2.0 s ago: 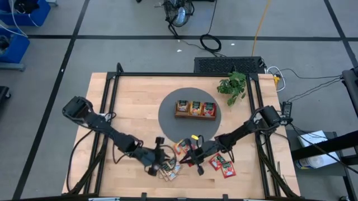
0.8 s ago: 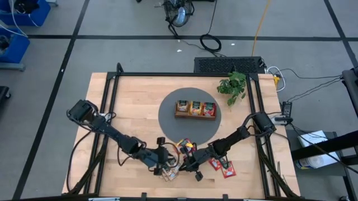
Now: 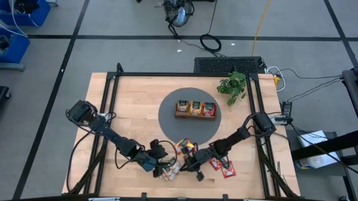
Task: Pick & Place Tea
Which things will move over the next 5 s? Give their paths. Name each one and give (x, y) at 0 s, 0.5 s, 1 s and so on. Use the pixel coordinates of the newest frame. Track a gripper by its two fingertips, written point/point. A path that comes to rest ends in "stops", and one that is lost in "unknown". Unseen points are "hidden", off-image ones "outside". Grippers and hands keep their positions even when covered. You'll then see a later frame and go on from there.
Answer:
beige tea packet: (173, 166) (172, 165) (171, 163) (170, 161) (171, 162) (170, 164) (170, 167) (168, 165) (167, 157) (169, 153) (171, 151)
robot's left gripper: (169, 155)/(170, 164) (167, 155)/(170, 163) (161, 154)/(165, 161) (165, 160)/(168, 166) (168, 159)/(170, 165) (170, 162)/(170, 162) (168, 169)/(168, 169) (165, 164)/(165, 164) (165, 155)/(165, 156) (166, 152)/(166, 152) (167, 151)/(167, 152)
robot's right gripper: (179, 171)/(179, 171) (177, 168)/(177, 168) (176, 164)/(176, 164) (175, 163)/(175, 163) (175, 163)/(175, 163) (174, 164)/(174, 164) (173, 163)/(173, 158) (175, 169)/(174, 160) (178, 152)/(177, 146) (176, 151)/(175, 145) (174, 151)/(173, 145)

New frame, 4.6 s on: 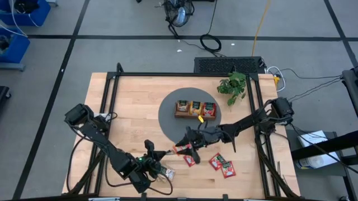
beige tea packet: (170, 152) (171, 150) (172, 149) (172, 148) (171, 148) (169, 135) (182, 102) (183, 104) stops
robot's left gripper: (167, 152)/(167, 152) (167, 151)/(167, 152) (169, 149)/(169, 149) (170, 148)/(170, 148) (167, 150)/(167, 151) (156, 155)/(156, 156) (149, 157)/(150, 158) (152, 157)/(152, 157) stops
robot's right gripper: (176, 152)/(175, 146) (174, 149)/(173, 144) (174, 150)/(173, 144) (174, 148)/(173, 146) (174, 147)/(174, 147) (172, 133)/(172, 133) (183, 104)/(183, 104) (186, 104)/(186, 104) (186, 104)/(186, 104) (184, 107)/(184, 107) (185, 109)/(187, 105)

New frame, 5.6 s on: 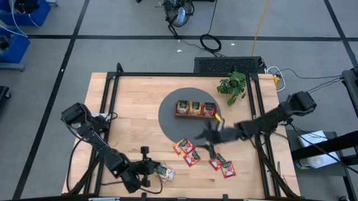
red tea packet: (192, 159) (192, 159) (192, 159) (192, 158) (193, 158) (195, 158) (196, 157) (199, 154) (206, 123) (209, 111) (208, 110)
robot's left gripper: (161, 162)/(161, 163) (183, 167)/(183, 167) (188, 161)/(187, 161) (187, 160)/(187, 161) (188, 159)/(188, 160) (190, 158)/(189, 159) (190, 158)/(190, 159) (182, 165)/(182, 166) (168, 160)/(168, 161) stops
robot's right gripper: (194, 144)/(193, 138) (198, 160)/(198, 155) (200, 158)/(200, 154) (201, 159)/(201, 156) (201, 160)/(201, 156) (201, 159)/(202, 156) (201, 157)/(201, 157) (204, 153)/(204, 153) (211, 121)/(211, 121) (213, 107)/(213, 107) (211, 104)/(211, 104)

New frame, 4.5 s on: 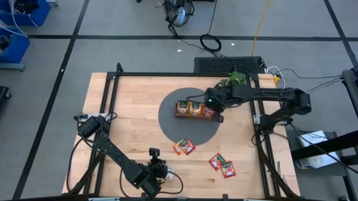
red tea packet: (187, 146) (187, 146) (187, 146) (187, 146) (187, 146) (187, 146) (187, 146) (187, 147) (188, 149) (191, 153) (192, 153)
yellow tea packet: (180, 147) (180, 147) (180, 147) (180, 147) (180, 147) (180, 147) (180, 147) (180, 148) (181, 151) (185, 157) (185, 157)
robot's left gripper: (166, 160)/(166, 161) (166, 161)/(166, 162) (165, 162)/(165, 163) (165, 163)/(165, 163) (165, 162)/(165, 163) (174, 158)/(173, 159) (171, 155)/(171, 156) (176, 152)/(176, 153) (176, 153)/(176, 154) (176, 157)/(176, 158) (177, 157)/(177, 158)
robot's right gripper: (213, 107)/(213, 107) (211, 104)/(211, 104) (215, 108)/(215, 108) (212, 108)/(214, 105) (208, 114)/(210, 108) (193, 146)/(193, 146) (185, 153)/(185, 153) (184, 150)/(184, 149) (187, 154)/(187, 153) (190, 156)/(190, 155) (194, 150)/(194, 149)

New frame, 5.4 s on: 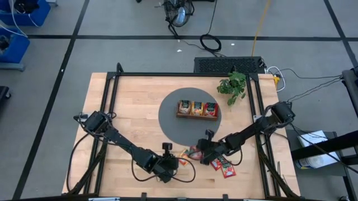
red tea packet: (195, 153) (201, 155) (201, 156) (202, 156) (206, 157) stops
yellow tea packet: (185, 157) (185, 157) (185, 157) (185, 157) (187, 155) (187, 155) (189, 155) (188, 156) (186, 161) (182, 163) (180, 162)
robot's left gripper: (177, 158)/(177, 159) (178, 158)/(178, 159) (180, 161)/(179, 162) (181, 161)/(181, 162) (181, 160)/(181, 161) (182, 160)/(181, 160) (184, 155)/(184, 155) (182, 156)/(182, 157) (178, 162)/(178, 163) stops
robot's right gripper: (197, 146)/(197, 146) (201, 149)/(201, 149) (195, 158)/(195, 156) (194, 163)/(194, 159) (195, 154)/(196, 150) (197, 153)/(198, 149) (194, 154)/(194, 151) (193, 155)/(193, 151) (190, 153)/(190, 149) (189, 151)/(190, 148) (192, 157)/(192, 153)

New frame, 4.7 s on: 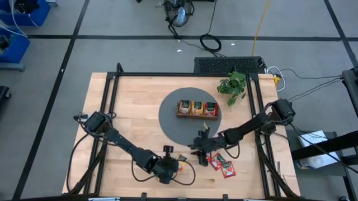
yellow tea packet: (180, 162) (180, 163) (182, 163) (185, 162) (185, 163) (185, 163) (185, 164) (185, 164) (186, 164) stops
robot's left gripper: (177, 163)/(177, 164) (174, 167)/(174, 167) (176, 162)/(176, 163) (177, 159)/(177, 160) (177, 160)/(177, 160) (178, 160)/(178, 160) (180, 159)/(180, 160) (179, 159)/(179, 160) (178, 159)/(178, 160) (180, 158)/(180, 159) (181, 157)/(182, 158)
robot's right gripper: (190, 153)/(190, 149) (194, 161)/(194, 158) (190, 159)/(191, 156) (192, 163)/(192, 160) (196, 160)/(197, 157) (192, 166)/(193, 163) (191, 167)/(192, 165) (197, 167)/(198, 165) (196, 165)/(197, 162) (196, 164)/(197, 161) (194, 163)/(196, 160)

